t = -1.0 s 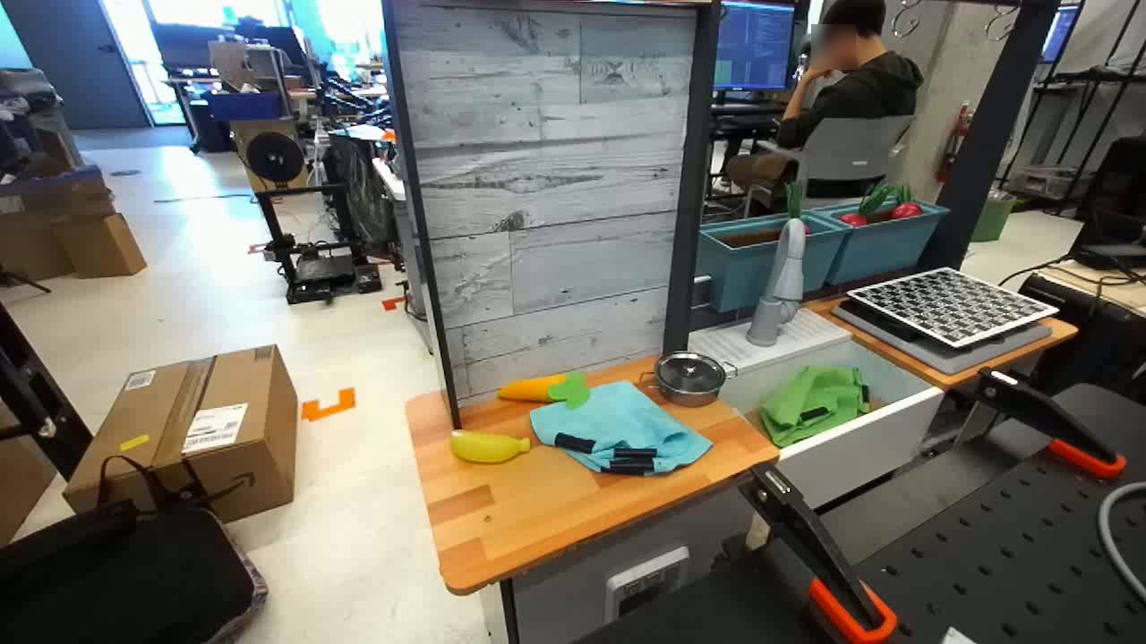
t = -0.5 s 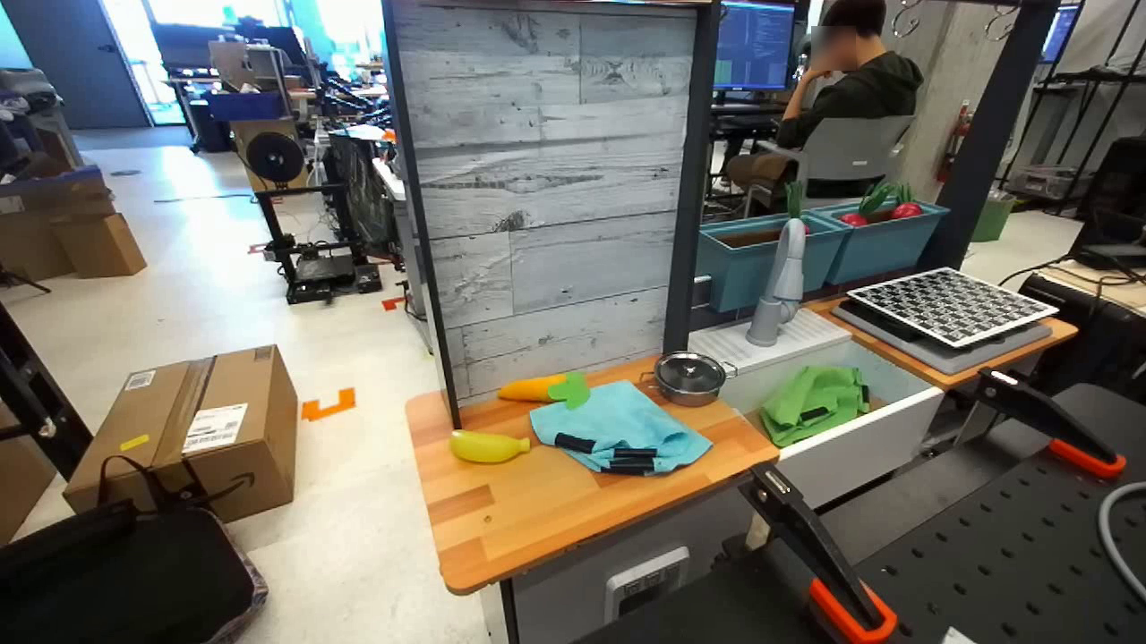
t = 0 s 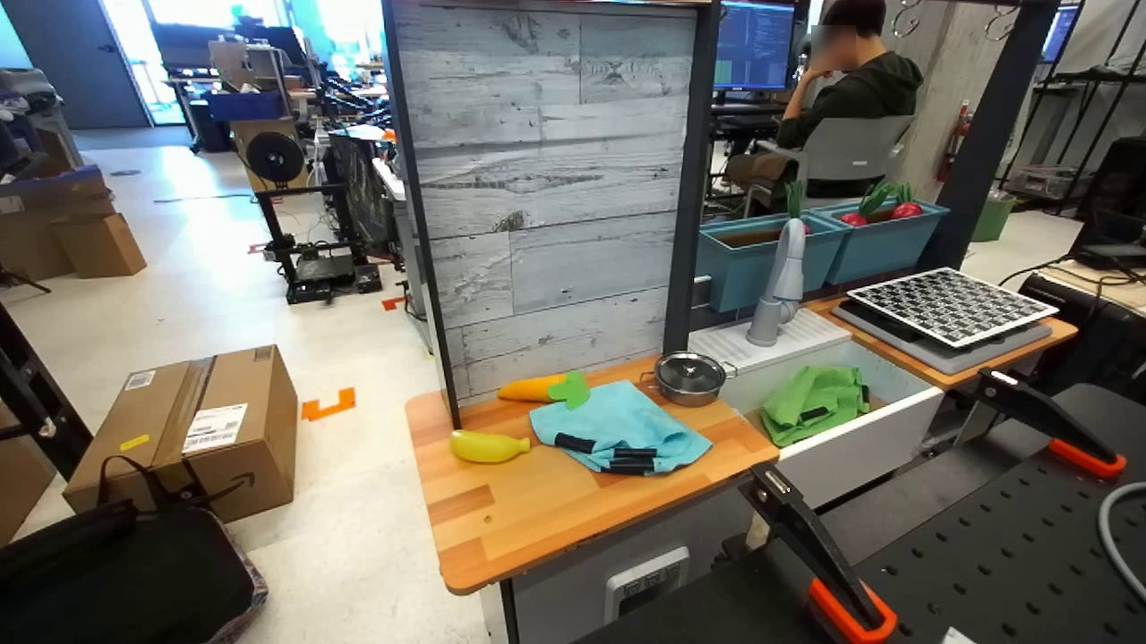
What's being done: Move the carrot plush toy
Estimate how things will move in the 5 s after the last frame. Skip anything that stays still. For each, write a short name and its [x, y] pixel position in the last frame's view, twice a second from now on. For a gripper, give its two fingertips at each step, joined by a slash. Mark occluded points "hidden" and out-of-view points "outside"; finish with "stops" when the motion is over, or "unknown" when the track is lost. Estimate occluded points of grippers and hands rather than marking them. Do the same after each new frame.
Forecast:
gripper: outside outside outside outside [822, 148]/[756, 160] [748, 278]/[679, 285] [694, 350]/[629, 357] [647, 370]/[584, 375] [611, 382]/[548, 385] [584, 377]/[544, 378] [572, 375]/[567, 376]

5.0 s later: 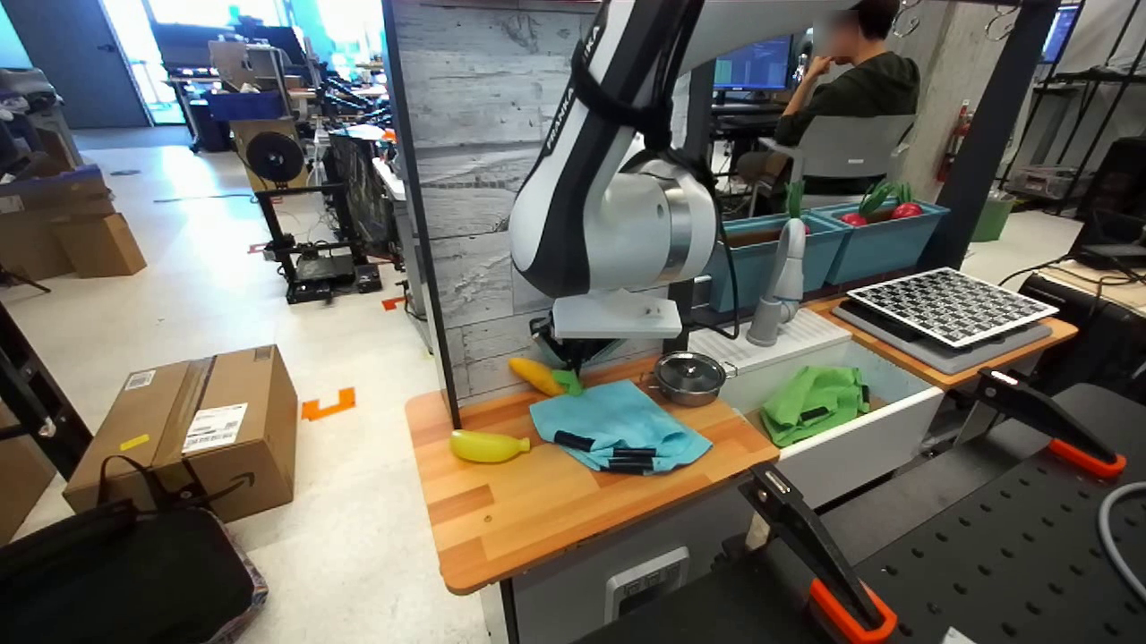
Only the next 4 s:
carrot plush toy: [544, 377] [548, 374] [557, 370] [581, 379] [571, 403] [552, 429] [541, 451] [540, 463] [539, 476]
gripper: [572, 375]/[567, 376] [575, 372]/[571, 372] [584, 363]/[580, 363] [610, 367]/[606, 368] [615, 381]/[611, 383] [589, 418]/[585, 421] [562, 423]/[557, 426] [567, 434]/[563, 436] [568, 448]/[559, 453]

